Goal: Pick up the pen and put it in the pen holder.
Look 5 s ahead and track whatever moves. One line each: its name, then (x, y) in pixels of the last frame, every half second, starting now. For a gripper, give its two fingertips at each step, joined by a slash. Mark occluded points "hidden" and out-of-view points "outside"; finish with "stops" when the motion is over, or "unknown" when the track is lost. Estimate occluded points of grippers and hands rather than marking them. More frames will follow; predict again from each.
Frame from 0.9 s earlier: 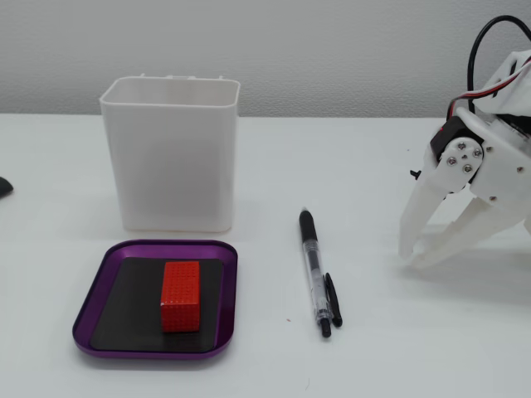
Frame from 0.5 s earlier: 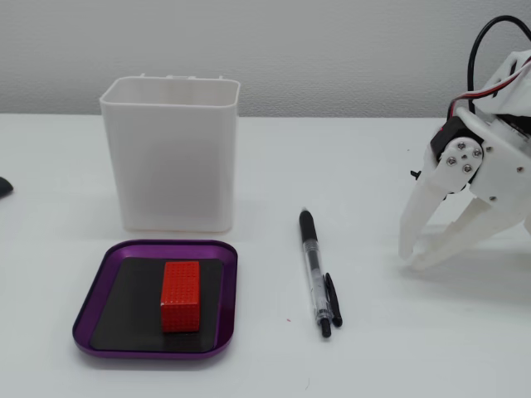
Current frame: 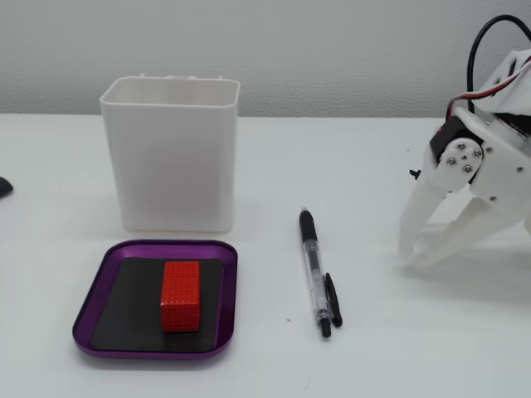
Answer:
black and clear pen: (315, 270) (315, 270) (315, 270) (318, 270) (334, 270) (349, 263) (332, 263) (266, 310) (251, 322) (251, 322) (246, 319)
white robot gripper: (405, 258)/(415, 267) (365, 169)/(388, 188) (322, 156)/(367, 172) (287, 242)/(358, 240) (313, 269)/(363, 265) (339, 286)/(368, 279) (323, 149)/(341, 156) (308, 87)/(325, 94) (306, 234)/(372, 244) (286, 293)/(357, 293) (251, 242)/(318, 258)

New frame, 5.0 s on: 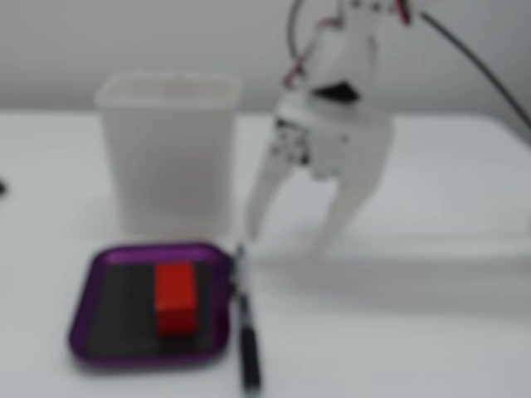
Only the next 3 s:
black and clear pen: (246, 319) (246, 319) (248, 320) (250, 320) (270, 318) hidden hidden
purple tray: (154, 304) (154, 304) (148, 308) (142, 313) stops
red block: (176, 298) (176, 298) (170, 301) (165, 303) stops
white robot gripper: (251, 242)/(318, 258) (227, 231)/(290, 253) (229, 265)/(285, 278) (232, 298)/(280, 303) (256, 298)/(280, 303) outside outside

